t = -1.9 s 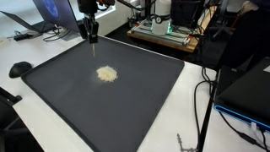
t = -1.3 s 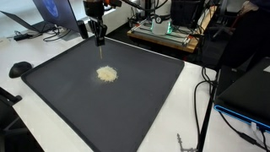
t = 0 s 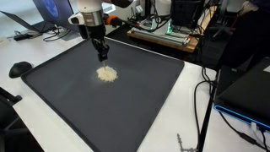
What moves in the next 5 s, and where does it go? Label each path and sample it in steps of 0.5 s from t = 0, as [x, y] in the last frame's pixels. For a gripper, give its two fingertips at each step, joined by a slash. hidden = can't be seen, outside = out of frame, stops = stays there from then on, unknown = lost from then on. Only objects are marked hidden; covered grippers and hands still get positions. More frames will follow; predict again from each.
wooden stick: [104, 65] [105, 67] [105, 68] [105, 68] [104, 68] [103, 67] [102, 64] [100, 60] [102, 60] [105, 61] [107, 62]
gripper: [102, 58]/[103, 59] [103, 61]/[104, 62] [103, 63]/[104, 64] [103, 63]/[104, 64] [102, 62]/[103, 63] [100, 61]/[101, 62] [100, 58]/[101, 60] [97, 52]/[98, 53] [100, 53]/[102, 54] [106, 54]/[108, 56] [108, 57]/[110, 59]

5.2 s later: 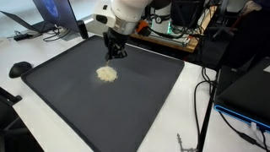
wooden stick: [108, 62] [109, 64] [110, 70] [109, 76] hidden [100, 76] [97, 75] [93, 74] [90, 74] [89, 74] [88, 71]
gripper: [109, 56]/[110, 58] [113, 54]/[114, 56] [115, 64]/[117, 66] [112, 73]/[114, 75] [107, 74]/[109, 76] [99, 71]/[101, 73] [92, 69]/[94, 70] [89, 68]/[91, 69] [85, 69]/[87, 70] [84, 68]/[85, 69] [84, 64]/[85, 64]

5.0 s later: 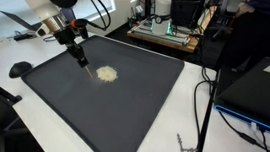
wooden stick: [88, 71] [93, 66] [94, 61] [98, 60] [100, 59] [100, 60] [99, 61] [97, 62] [95, 63] [93, 64] [90, 61]
gripper: [84, 64]/[85, 64] [91, 59]/[91, 59] [93, 54]/[94, 54] [99, 53]/[100, 53] [100, 53]/[100, 53] [99, 53]/[99, 52] [98, 55]/[98, 54] [96, 57]/[96, 56] [95, 59]/[95, 58] [94, 60]/[94, 59] [89, 55]/[89, 54]

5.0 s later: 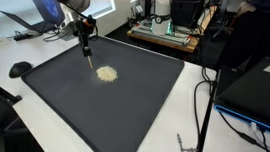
wooden stick: [90, 61] [92, 57] [95, 58] [98, 57] [102, 56] [106, 58] [108, 65] [109, 69] stops
gripper: [89, 55]/[89, 54] [91, 50]/[92, 50] [95, 50]/[96, 50] [97, 50]/[99, 51] [101, 45]/[103, 46] [105, 50]/[107, 51] [106, 59]/[108, 59] [107, 63]/[109, 63] stops

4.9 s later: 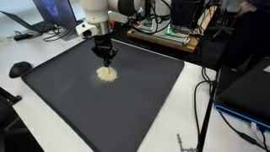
wooden stick: [109, 70] [109, 70] [108, 67] [108, 64] [108, 62] [112, 64] [116, 66] [116, 65] [116, 64] [117, 69] [116, 75]
gripper: [107, 63]/[108, 64] [107, 63]/[108, 64] [105, 60]/[107, 60] [104, 54]/[106, 54] [108, 53]/[110, 54] [115, 55]/[117, 56] [120, 60]/[122, 62] [120, 61]/[121, 62] [119, 59]/[121, 61] [121, 65]/[123, 67] [119, 73]/[120, 75]

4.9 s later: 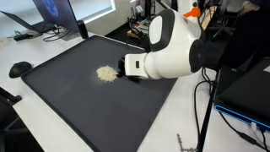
wooden stick: [116, 75] hidden hidden hidden [103, 79] [99, 77] [98, 76] [99, 74] [100, 73] [102, 72] [103, 71]
gripper: [119, 72]/[121, 74] [117, 78]/[119, 80] [111, 78]/[113, 80] [105, 77]/[107, 78] [101, 75]/[103, 77] [97, 74]/[99, 75] [94, 71]/[96, 72] [95, 69]/[96, 69] [97, 66]/[98, 66] [99, 65]/[100, 65] [100, 64]/[101, 64]

